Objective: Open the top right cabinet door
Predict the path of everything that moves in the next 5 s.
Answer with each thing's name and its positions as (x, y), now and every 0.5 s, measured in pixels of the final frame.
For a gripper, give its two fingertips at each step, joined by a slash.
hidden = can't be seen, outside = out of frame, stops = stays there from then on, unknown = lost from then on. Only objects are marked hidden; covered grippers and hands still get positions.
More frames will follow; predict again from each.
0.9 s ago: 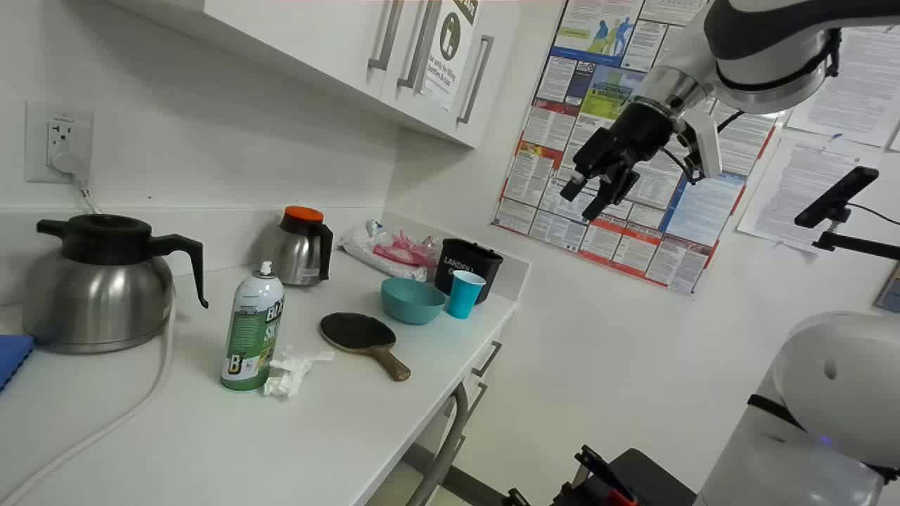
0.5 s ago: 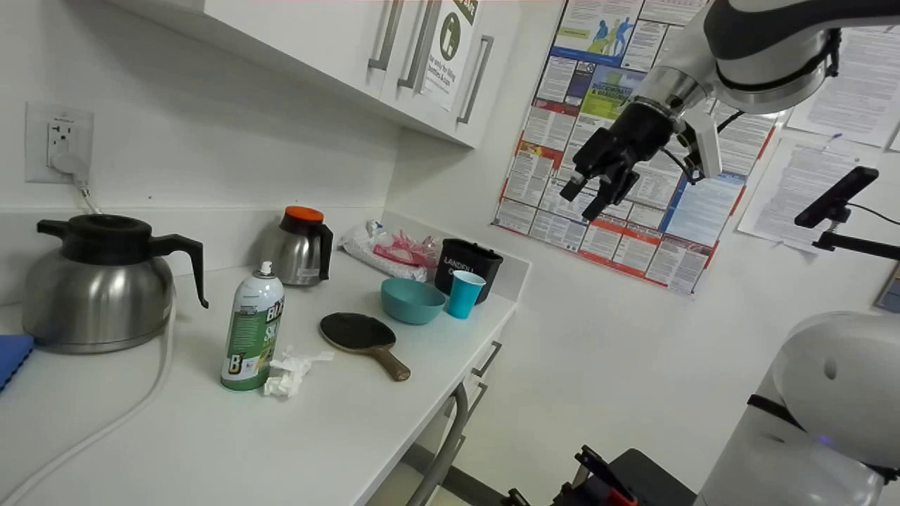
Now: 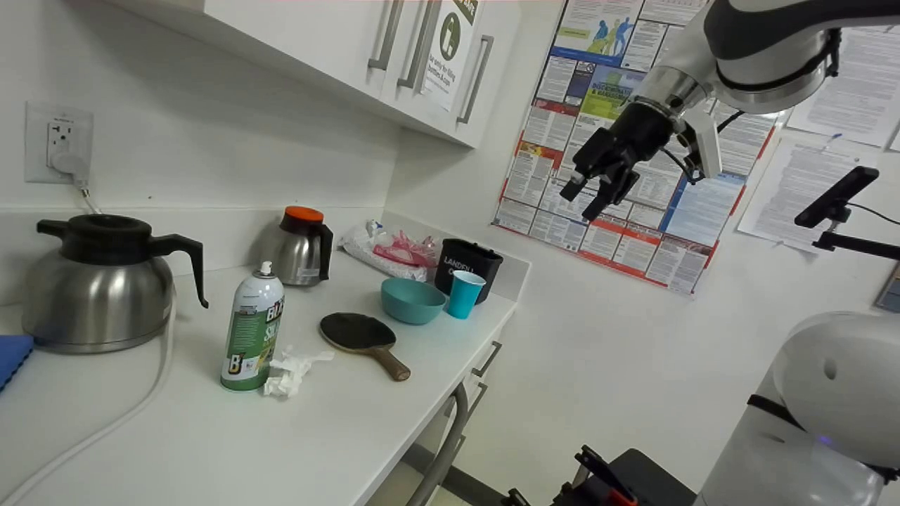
gripper: (584, 217)/(564, 198) (584, 217)/(564, 198) (571, 198)/(553, 180) (528, 118)/(513, 103) (523, 112)/(506, 97) (507, 95)/(486, 84) (477, 68)/(455, 61) (456, 48)/(434, 40) (447, 47)/(425, 37) (441, 47)/(420, 36) (433, 49)/(415, 40)

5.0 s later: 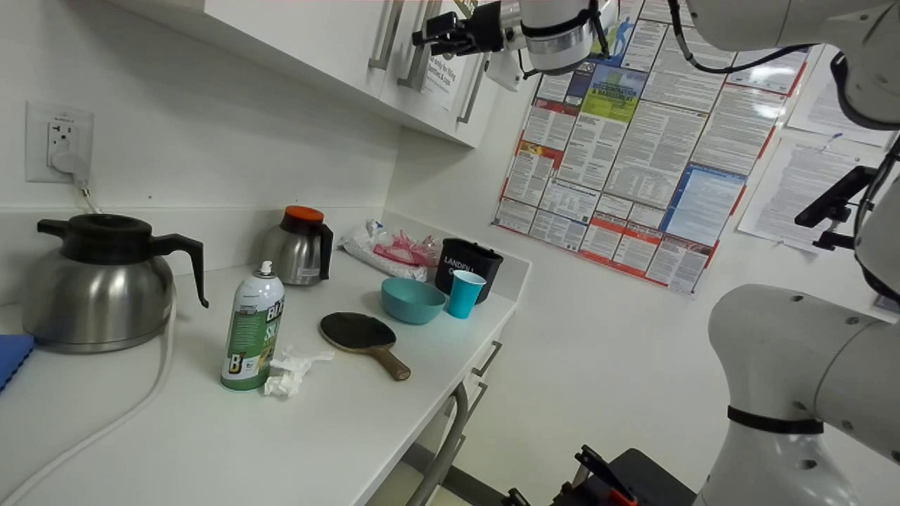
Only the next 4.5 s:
white cabinet door with sign: (430, 56) (430, 56) (432, 56) (448, 59) (477, 62) (490, 64) (494, 65) (501, 67) (516, 70) (526, 72)
gripper: (433, 49)/(415, 40) (418, 45)/(413, 42) (421, 46)/(416, 43) (444, 53)/(440, 50) (492, 71)/(490, 69) (514, 81)/(512, 79) (518, 83)/(517, 81) (554, 90)/(558, 75) (584, 78)/(581, 56) (600, 77)/(580, 70)

